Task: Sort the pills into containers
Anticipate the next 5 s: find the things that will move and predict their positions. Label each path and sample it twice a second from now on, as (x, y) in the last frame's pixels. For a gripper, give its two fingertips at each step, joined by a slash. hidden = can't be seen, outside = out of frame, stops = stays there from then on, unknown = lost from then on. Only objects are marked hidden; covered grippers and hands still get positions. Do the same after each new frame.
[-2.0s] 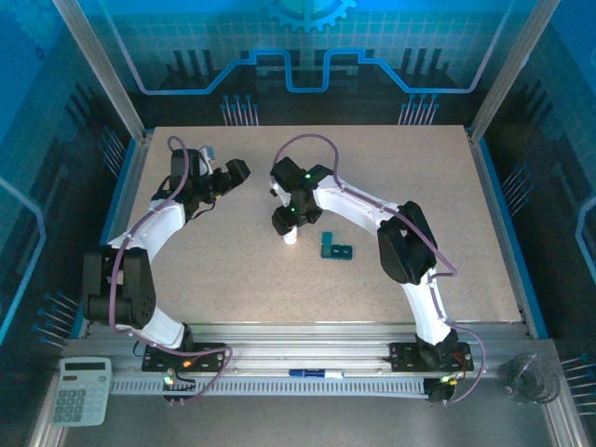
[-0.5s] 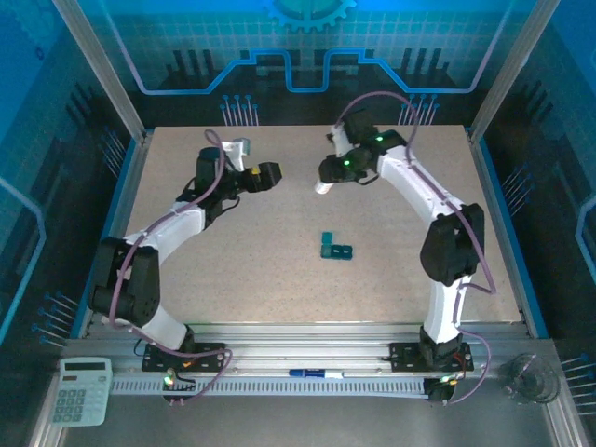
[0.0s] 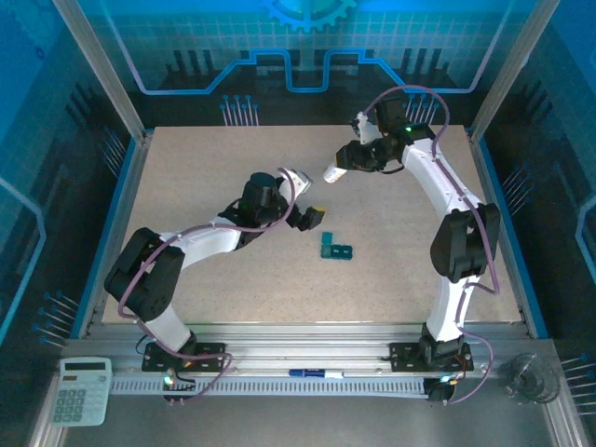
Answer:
white pill bottle: (335, 171) (324, 187) (316, 197) (314, 198) (312, 199) (311, 199) (310, 197) (309, 196) (309, 195) (307, 190) (307, 185)
robot's left gripper: (301, 187)/(322, 209) (299, 194)/(318, 217) (300, 197)/(316, 216) (301, 197)/(315, 213) (299, 196)/(313, 211) (303, 202)/(312, 212) (303, 200)/(312, 210) (303, 195)/(313, 206) (305, 197)/(313, 206) (304, 193)/(313, 201) (306, 187)/(314, 195)
robot's right gripper: (337, 165)/(346, 166) (326, 184)/(334, 186) (316, 192)/(324, 193) (315, 194)/(322, 195) (312, 194)/(319, 196) (311, 193)/(318, 194) (310, 190)/(318, 192) (310, 189)/(317, 191) (310, 187)/(317, 189) (322, 178)/(335, 186) (320, 166)/(333, 177)

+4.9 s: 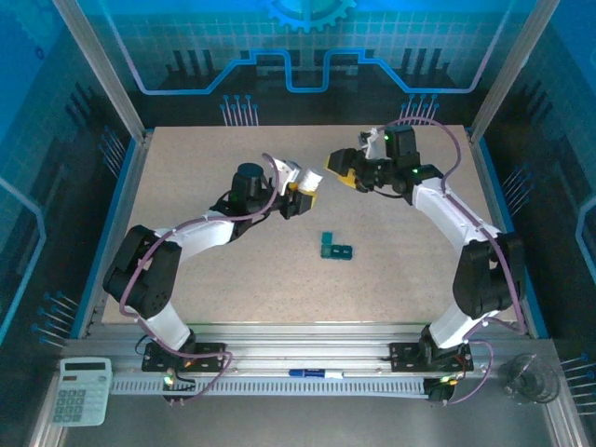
white pill bottle: (306, 185) (307, 185) (306, 186) (308, 184) (308, 183) (308, 183) (306, 179) (305, 173) (305, 175) stops
white bottle cap: (315, 176) (314, 176) hidden hidden (316, 173) hidden hidden (310, 160) hidden hidden hidden
robot's left gripper: (306, 188)/(314, 196) (306, 189)/(314, 196) (306, 189)/(314, 197) (307, 188)/(315, 196) (307, 187)/(315, 195) (307, 188)/(315, 195) (308, 182)/(315, 190) (309, 174)/(315, 182) (308, 179)/(315, 189) stops
robot's right gripper: (325, 166)/(338, 177) (307, 173)/(318, 180) (310, 175)/(316, 177) (319, 166)/(329, 173) (312, 163)/(325, 173) (308, 169)/(315, 174) (307, 166)/(312, 166) (316, 148)/(328, 147) (308, 155)/(327, 158) (301, 166)/(316, 167) (303, 169)/(312, 166)

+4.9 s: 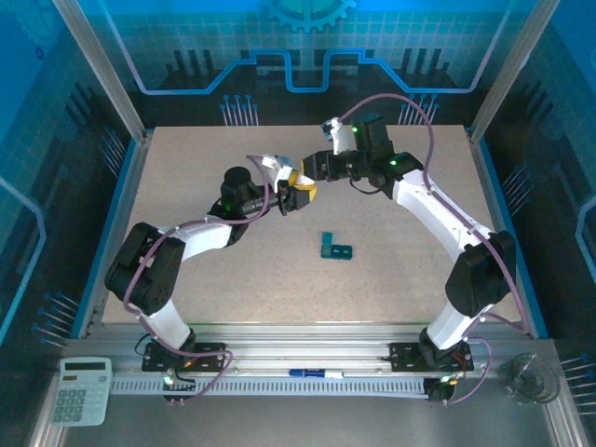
robot's right gripper: (301, 168)/(311, 166) (306, 164)/(319, 160) (306, 155)/(324, 158) (305, 170)/(317, 171) (308, 172)/(316, 169) (309, 162)/(324, 161) (302, 166)/(319, 169) (304, 171)/(313, 170) (305, 172)/(318, 168) (312, 165)/(332, 168) (304, 169)/(321, 171)

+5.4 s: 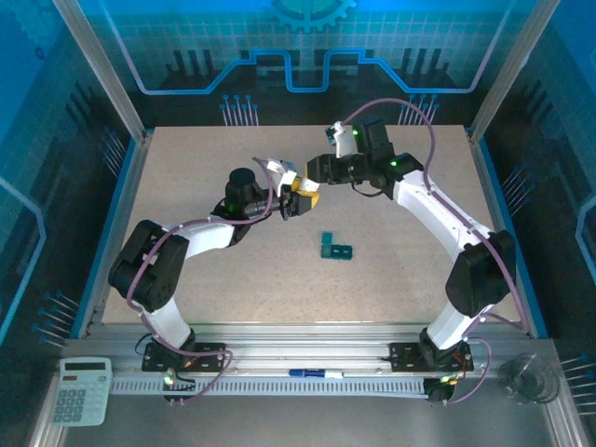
robot's right gripper: (306, 172)/(315, 171) (308, 179)/(319, 174) (318, 156)/(335, 160) (307, 170)/(326, 175) (305, 173)/(316, 175) (311, 179)/(318, 176) (313, 178)/(318, 174) (307, 178)/(315, 173) (307, 170)/(321, 167) (306, 163)/(327, 166) (307, 173)/(325, 176)

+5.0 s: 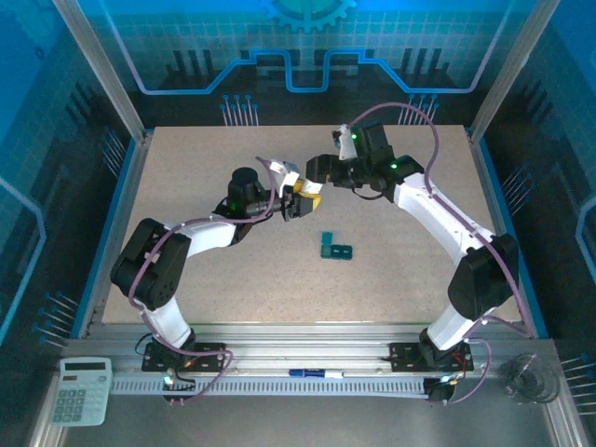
robot's right gripper: (307, 173)/(325, 176) (309, 172)/(318, 171) (312, 174)/(318, 171) (318, 163)/(323, 158) (344, 174)/(352, 173) (364, 202)/(375, 205) (365, 217)/(380, 219) (363, 215)/(382, 218) (355, 233)/(371, 237) (346, 247)/(359, 251) (343, 246)/(354, 250)

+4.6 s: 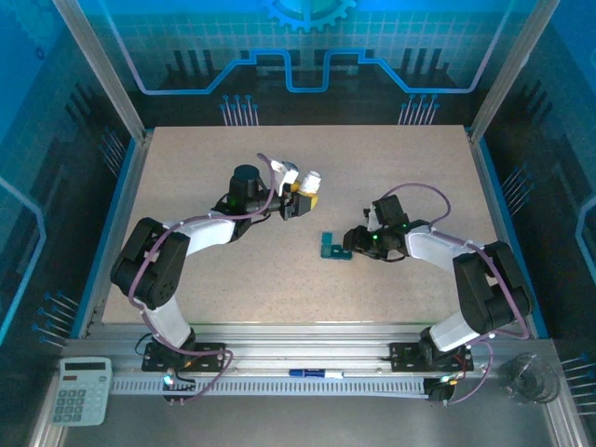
white pill bottle: (309, 185) (309, 186) (309, 186) (309, 186) (309, 186) (306, 181) (300, 185) (293, 206) (287, 232) (293, 243) (297, 245)
teal pill organizer: (335, 249) (335, 249) (335, 249) (327, 248) (317, 248) stops
robot's left gripper: (309, 191)/(315, 199) (309, 191)/(315, 199) (309, 192)/(315, 199) (309, 192)/(315, 199) (309, 192)/(315, 199) (307, 188)/(314, 195) (300, 187)/(307, 195) (292, 215)/(299, 223) (286, 237)/(294, 244) (290, 252)/(298, 259) (292, 254)/(301, 260)
robot's right gripper: (345, 245)/(357, 249) (343, 246)/(354, 250) (344, 247)/(356, 251) (340, 250)/(349, 254) (325, 253)/(333, 258) (324, 247)/(335, 253) (334, 229)/(350, 232) (332, 230)/(349, 230) (325, 243)/(342, 239) (326, 245)/(343, 241) (323, 248)/(340, 243)

